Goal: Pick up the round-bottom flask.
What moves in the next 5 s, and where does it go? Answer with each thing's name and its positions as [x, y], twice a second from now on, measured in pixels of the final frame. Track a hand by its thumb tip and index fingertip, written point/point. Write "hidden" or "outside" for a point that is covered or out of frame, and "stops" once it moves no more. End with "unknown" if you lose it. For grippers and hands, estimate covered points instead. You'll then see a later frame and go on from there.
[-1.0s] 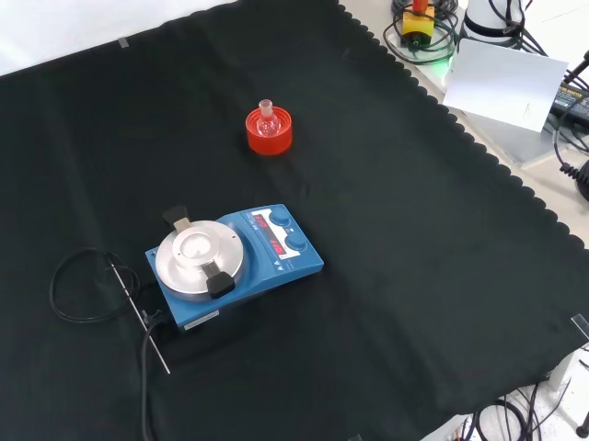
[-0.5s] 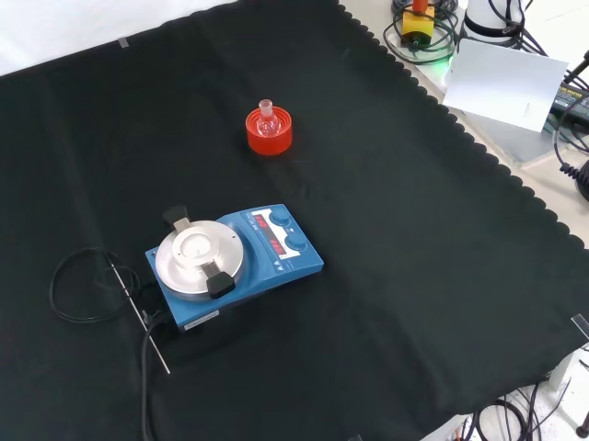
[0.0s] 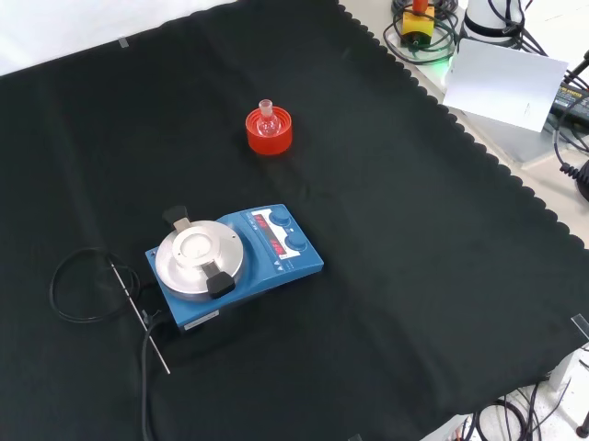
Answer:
five-fingered robot hand: outside outside outside outside [271, 61]/[231, 53] [278, 81]/[238, 76] [281, 94]/[242, 89] [280, 102]/[244, 96] [280, 110]/[246, 103] [278, 114]/[247, 107] [275, 115]/[247, 107]

